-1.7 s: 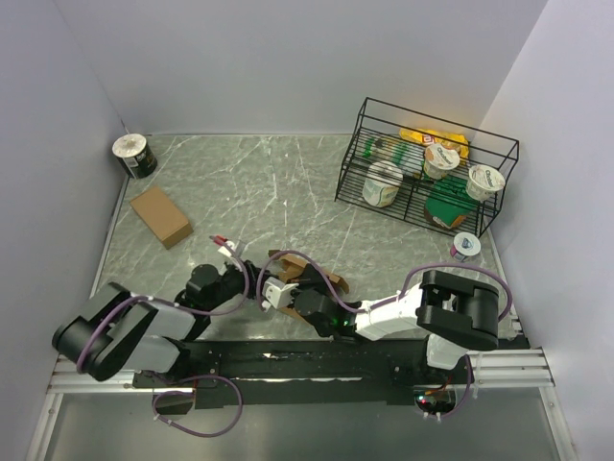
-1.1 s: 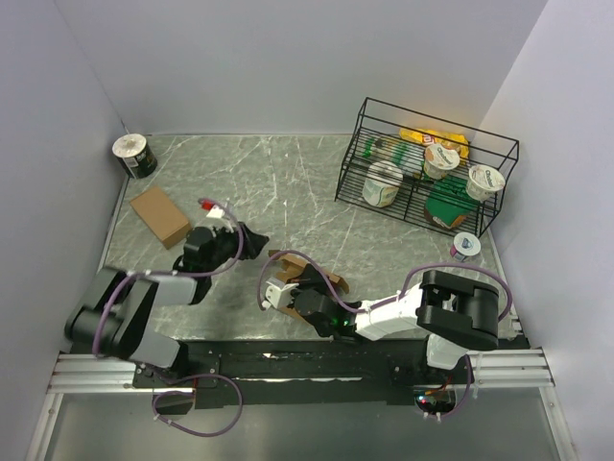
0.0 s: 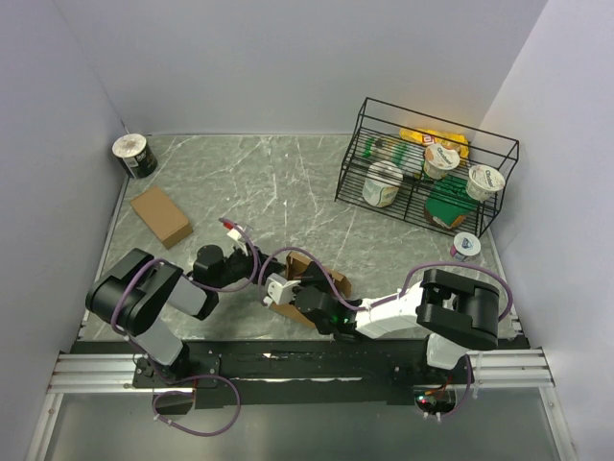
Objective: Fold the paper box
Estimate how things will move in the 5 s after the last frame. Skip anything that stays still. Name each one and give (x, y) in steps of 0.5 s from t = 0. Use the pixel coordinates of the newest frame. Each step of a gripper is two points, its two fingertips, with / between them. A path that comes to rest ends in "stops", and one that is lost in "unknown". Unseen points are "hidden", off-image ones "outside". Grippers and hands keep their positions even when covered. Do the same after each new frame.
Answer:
robot's left gripper: (277, 259)/(286, 265) (281, 259)/(291, 266) (284, 264)/(295, 272) (286, 266)/(294, 272) (288, 267)/(292, 269) (286, 263)/(299, 270) (292, 263)/(297, 266) (293, 262)/(297, 264) (292, 260)/(295, 261) (289, 259)/(292, 260) (287, 258)/(290, 259)

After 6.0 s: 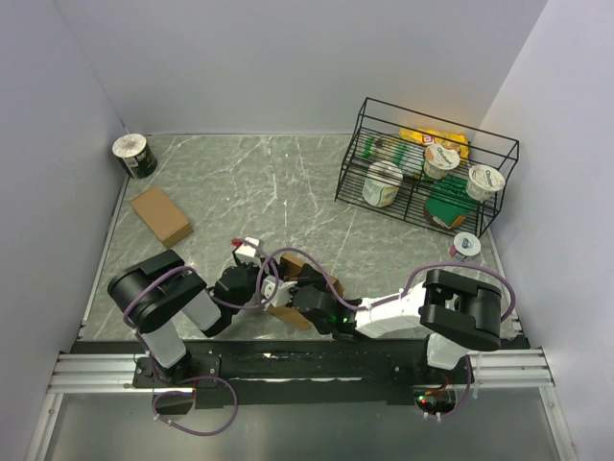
robot's left gripper: (266, 258)/(286, 264) (268, 267)/(285, 275) (267, 265)/(283, 274) (279, 257)/(288, 262) (282, 258)/(286, 260) (281, 257)/(284, 258) (279, 253)/(282, 254) (275, 254)/(286, 257) (267, 249)/(289, 255) (265, 255)/(288, 265) (263, 244)/(282, 250)
robot's right gripper: (304, 266)/(304, 266) (304, 266)/(304, 266) (303, 263)/(303, 263) (303, 263)/(303, 263) (303, 263)/(303, 263) (303, 263)/(303, 263) (302, 262)/(302, 262) (304, 263)/(304, 263) (306, 272)/(310, 261) (306, 287)/(317, 264) (308, 271)/(319, 259)

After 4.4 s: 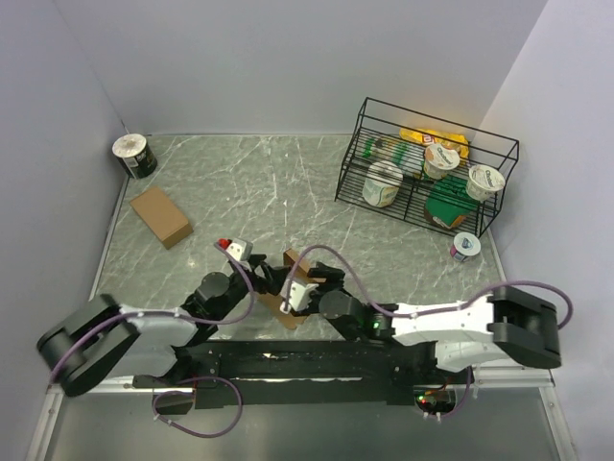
robot's left gripper: (265, 255)/(289, 265) (262, 244)/(281, 251) (277, 250)/(290, 253) (282, 247)/(292, 249) (285, 247)/(291, 249) (286, 249)/(290, 251) (288, 250)/(291, 251) (287, 251)/(289, 252) (287, 252)/(290, 252) (287, 256)/(289, 255) (282, 253)/(285, 253)
robot's right gripper: (306, 285)/(316, 263) (306, 273)/(319, 259) (306, 279)/(314, 271) (305, 282)/(311, 275) (305, 282)/(311, 276) (306, 281)/(312, 275) (309, 281)/(316, 275) (311, 281)/(317, 275) (311, 281)/(317, 276) (313, 282)/(320, 277) (310, 283)/(325, 272)

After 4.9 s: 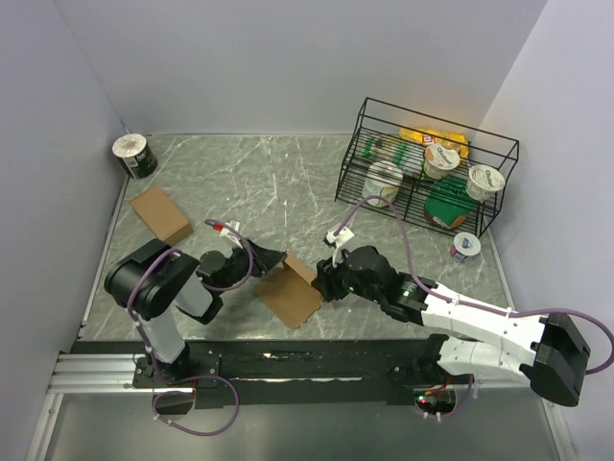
robot's left gripper: (283, 254)/(285, 253) (271, 238)/(288, 240) (262, 256)/(280, 257) (256, 258)/(275, 262) (247, 267)/(267, 269) (248, 273)/(265, 270) (251, 271)/(264, 268) (253, 273)/(264, 270) stops
robot's right gripper: (312, 282)/(323, 273) (315, 289)/(333, 276) (327, 299)/(338, 293) (333, 280)/(334, 279) (318, 270)/(336, 252) (307, 254)/(325, 247) (293, 267)/(308, 264) (295, 270)/(310, 268) (297, 270)/(312, 267) stops

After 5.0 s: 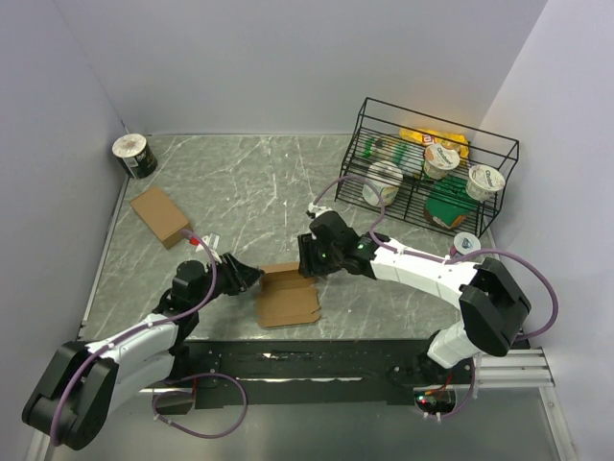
robot's right gripper: (300, 270)/(316, 267) (299, 261)/(315, 258) (297, 262)/(313, 260) (294, 262)/(309, 259) (291, 262)/(303, 260) (285, 260)/(305, 256) (297, 263)/(319, 256) (311, 281)/(330, 276) (307, 280)/(323, 276) (313, 275)/(323, 273) (306, 277)/(313, 275)

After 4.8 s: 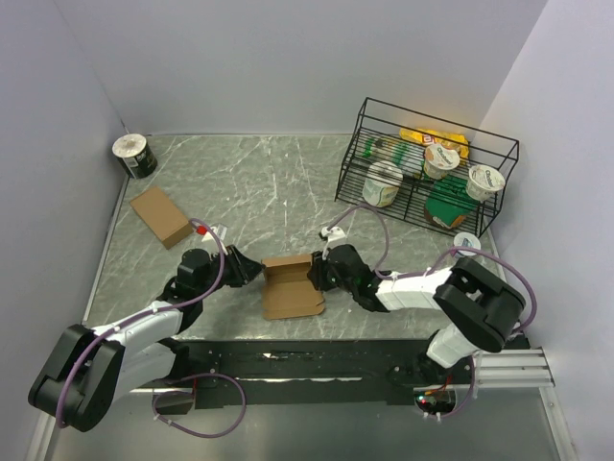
robot's right gripper: (308, 274)/(314, 272) (301, 279)/(310, 274) (305, 302)/(323, 286) (331, 248)/(348, 244) (319, 260)/(336, 260) (300, 264)/(317, 266) (315, 264)/(334, 258) (316, 277)/(332, 261) (315, 278)/(319, 273) (319, 276)/(319, 276) (318, 270)/(318, 270)

